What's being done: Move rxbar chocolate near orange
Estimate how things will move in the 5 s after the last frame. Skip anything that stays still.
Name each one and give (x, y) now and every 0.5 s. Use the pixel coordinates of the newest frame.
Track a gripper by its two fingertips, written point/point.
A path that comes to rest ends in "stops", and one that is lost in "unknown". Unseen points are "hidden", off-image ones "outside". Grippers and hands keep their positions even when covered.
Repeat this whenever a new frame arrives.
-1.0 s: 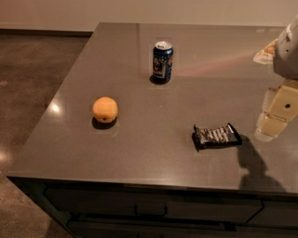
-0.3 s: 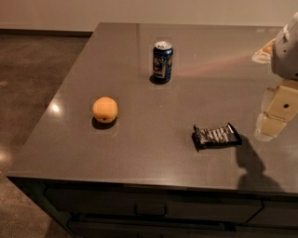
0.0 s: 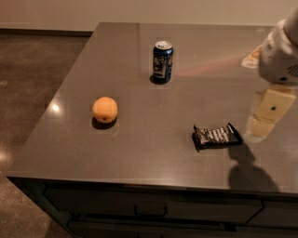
black chocolate rxbar: (217, 136) (217, 136) (217, 136) (217, 136) (217, 136) (216, 135) (207, 132) (184, 126) (165, 123) (160, 122) (154, 121)
robot gripper: (252, 139)/(243, 64) (239, 148)/(228, 80) (231, 156)/(219, 92) (225, 162)/(213, 101) (219, 157)/(211, 112) (214, 146)/(210, 123) (203, 139)/(201, 125) (181, 132)/(179, 118) (162, 128)/(161, 115) (157, 127)/(156, 114) (151, 126)/(150, 114)

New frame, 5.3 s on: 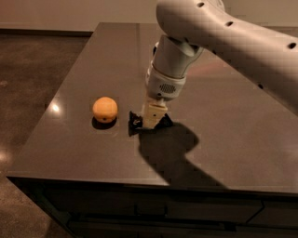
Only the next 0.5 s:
robot gripper: (148, 126)/(147, 113) (143, 122)/(142, 111)

